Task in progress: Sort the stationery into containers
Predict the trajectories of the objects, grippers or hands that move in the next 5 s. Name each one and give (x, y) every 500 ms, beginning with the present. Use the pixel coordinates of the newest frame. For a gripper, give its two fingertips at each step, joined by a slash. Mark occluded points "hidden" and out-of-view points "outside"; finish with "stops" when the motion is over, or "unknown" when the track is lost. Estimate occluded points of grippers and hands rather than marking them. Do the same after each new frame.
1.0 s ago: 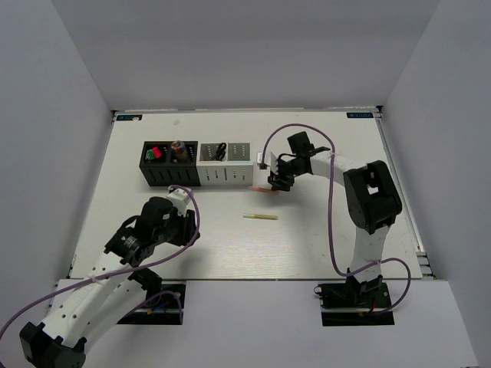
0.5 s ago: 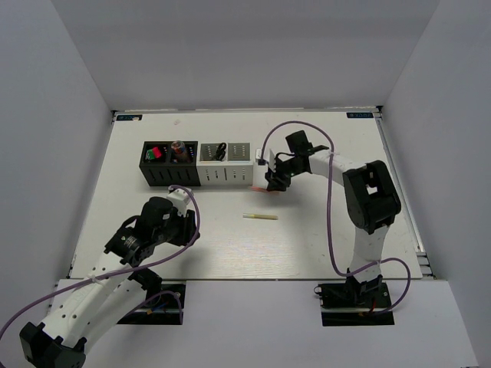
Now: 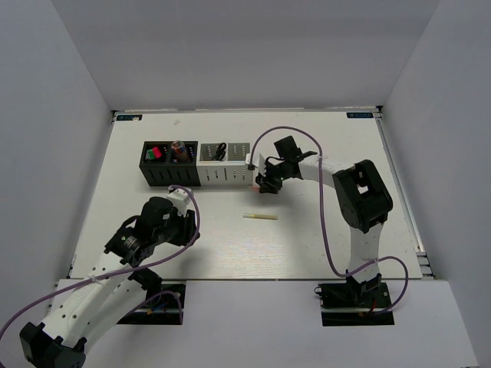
pink-orange highlighter pen: (265, 190) (267, 192) (274, 197) (263, 164) (240, 126) (230, 134) (239, 145) (242, 153) stops
robot's left gripper: (189, 231)/(199, 234) (189, 231)/(199, 234) (189, 230)/(199, 233) (188, 230)/(198, 233) (187, 230)/(198, 233) (187, 230)/(197, 233) (187, 230)/(197, 233) (204, 231)/(204, 231) (247, 203)/(254, 213) (263, 204)/(269, 215) (263, 210)/(268, 220)
robot's right gripper: (260, 191)/(261, 184) (262, 191)/(262, 191) (272, 202)/(272, 202) (259, 167)/(259, 167) (234, 119)/(234, 119) (227, 134)/(227, 134) (234, 144)/(236, 138) (242, 137)/(242, 137) (299, 197)/(303, 192) (313, 208)/(313, 207) (318, 206)/(318, 205)

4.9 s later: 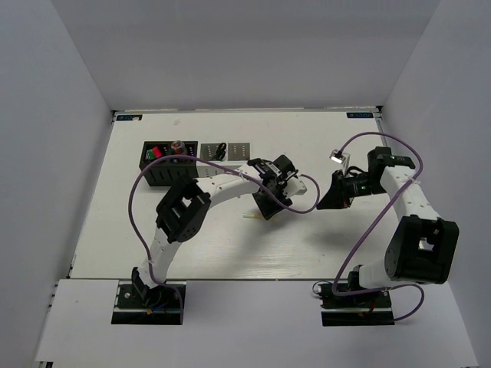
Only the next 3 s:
yellow highlighter pen: (260, 217) (259, 216) (258, 207) (251, 169) (243, 144) (241, 153) (241, 154)
robot's left gripper: (263, 208)/(269, 219) (265, 214)/(265, 215) (261, 211)/(262, 211) (260, 147)/(261, 147) (245, 122)/(245, 122) (235, 138)/(246, 139) (249, 133)/(251, 134)
robot's right gripper: (317, 207)/(317, 206) (321, 203)/(321, 203) (324, 198)/(324, 198) (325, 192)/(325, 191) (325, 192)/(325, 190) (323, 199)/(327, 182) (325, 199)/(331, 184)

